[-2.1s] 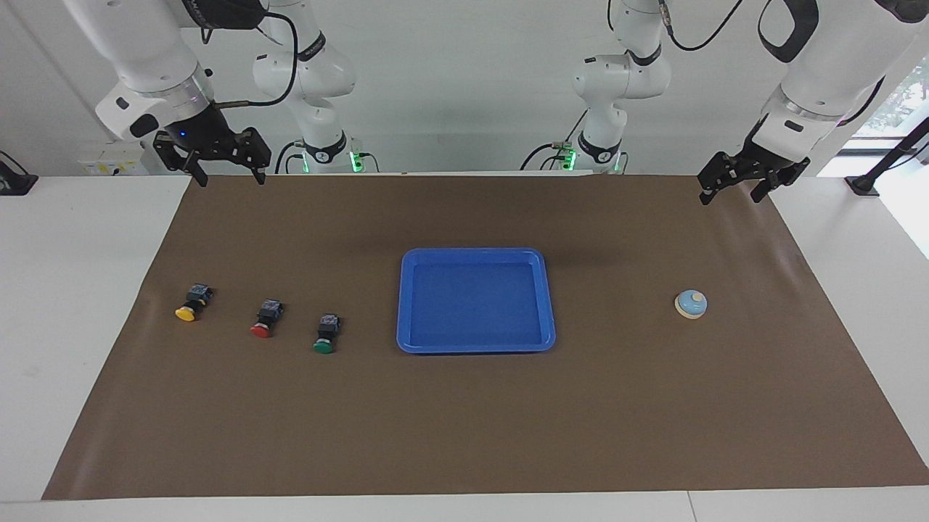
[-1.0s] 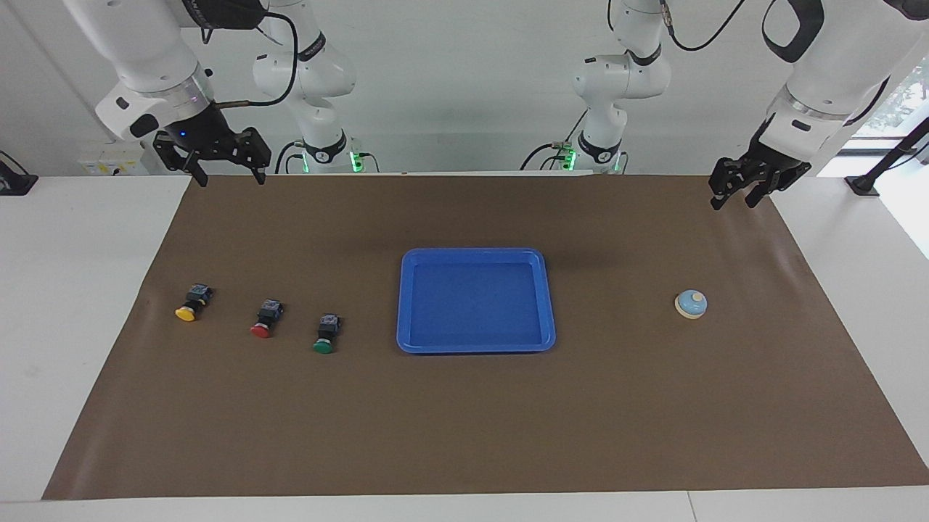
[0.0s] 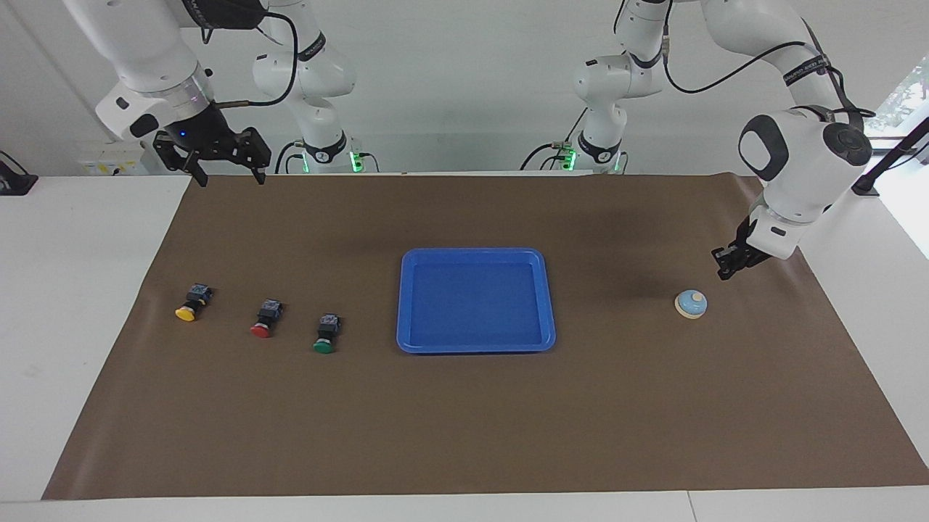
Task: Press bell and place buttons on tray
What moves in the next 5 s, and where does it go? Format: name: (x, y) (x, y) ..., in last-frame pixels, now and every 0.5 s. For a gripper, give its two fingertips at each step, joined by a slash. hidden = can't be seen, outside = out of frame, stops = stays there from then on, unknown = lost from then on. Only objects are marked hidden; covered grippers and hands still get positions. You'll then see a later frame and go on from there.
robot's left gripper: (725, 276)/(725, 276) (709, 284)/(710, 284) (702, 298)/(702, 298) (723, 268)/(728, 267) (725, 224)/(766, 218) (743, 191)/(788, 184) (732, 179)/(778, 174) stops
robot's right gripper: (206, 182)/(260, 180) (206, 182)/(260, 180) (206, 182)/(260, 180) (206, 182)/(260, 180) (206, 182)/(260, 180) (205, 181)/(259, 180) (211, 181)/(265, 179) (249, 226)/(300, 222) (290, 303)/(334, 299) (305, 333)/(345, 331) (317, 334)/(346, 332)

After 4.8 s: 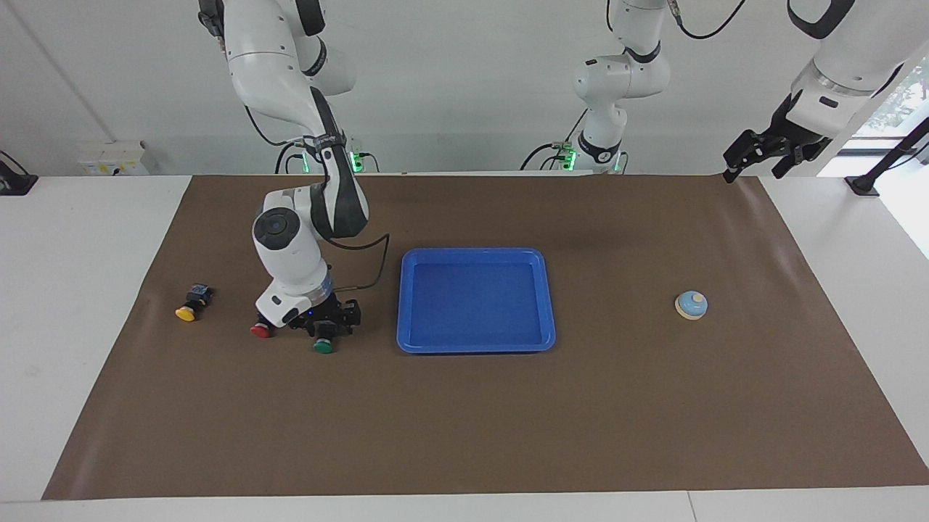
green push button: (327, 334) (329, 333) (343, 324) (417, 291) (438, 298) stops
red push button: (266, 319) (266, 319) (266, 319) (266, 319) (266, 319) (266, 319) (266, 319) (266, 319) (266, 319) (264, 319) (291, 310)
robot's right gripper: (313, 333)/(348, 331) (322, 334)/(341, 333) (325, 320)/(344, 319) (419, 286)/(438, 287) (431, 301)/(448, 301) (414, 295)/(448, 299) (298, 284)/(341, 291) (241, 302)/(281, 308) (250, 307)/(287, 311) (261, 312)/(278, 314) (295, 299)/(313, 300)

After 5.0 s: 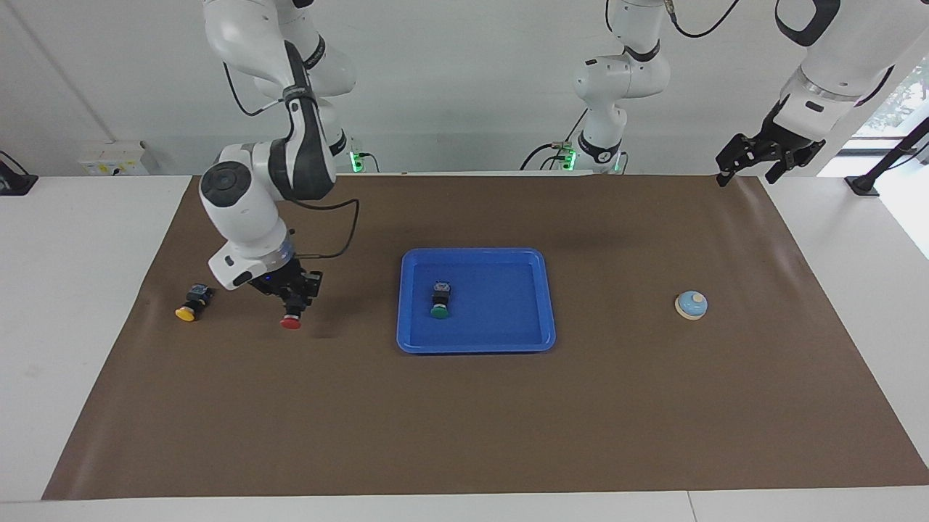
red push button: (293, 309) (371, 285) (463, 299) (478, 296) stops
yellow push button: (193, 303) (193, 303) (193, 303) (193, 303) (193, 303) (193, 303) (193, 303) (193, 303) (193, 303) (227, 297) (305, 284)
robot's right gripper: (303, 296)/(321, 297) (408, 268)/(427, 270) (461, 293)/(478, 294) (469, 291)/(485, 291) (449, 276)/(488, 282) (305, 270)/(351, 277) (182, 285)/(227, 288) (165, 293)/(207, 296) (174, 301)/(207, 304) (188, 305)/(205, 306) (272, 287)/(291, 290)

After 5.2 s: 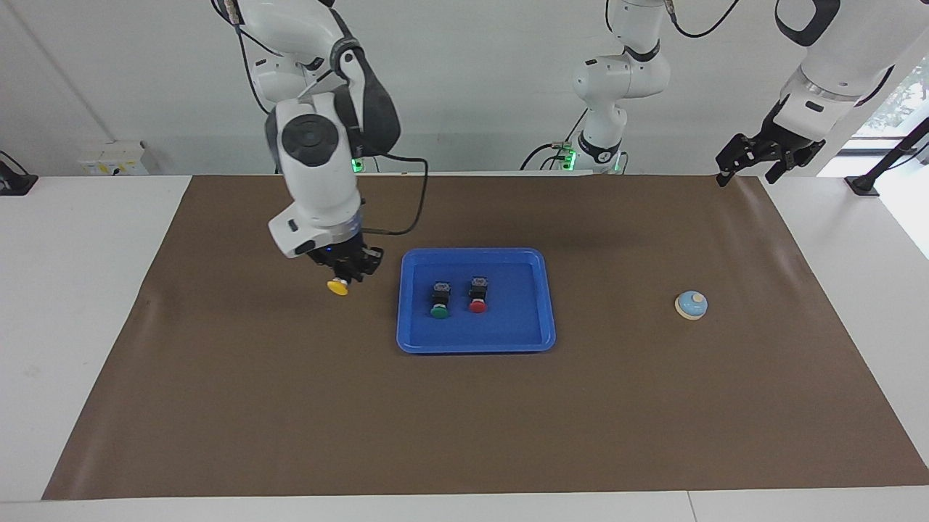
yellow push button: (344, 277) (449, 264) (499, 276) (511, 283) stops
robot's left gripper: (724, 182)/(770, 178) (724, 182)/(770, 178) (724, 182)/(770, 178) (722, 182)/(768, 178) (731, 199)/(742, 198) (714, 252)/(715, 252) (707, 290)/(708, 289) (697, 296)/(698, 296) (708, 285)/(708, 285) (723, 200)/(751, 199) (709, 185)/(757, 185)
robot's right gripper: (356, 271)/(374, 275) (469, 266)/(486, 270) (501, 282)/(517, 284) (503, 281)/(526, 284) (447, 272)/(488, 282) (300, 267)/(349, 273) (204, 219)/(257, 221) (201, 177)/(253, 179) stops

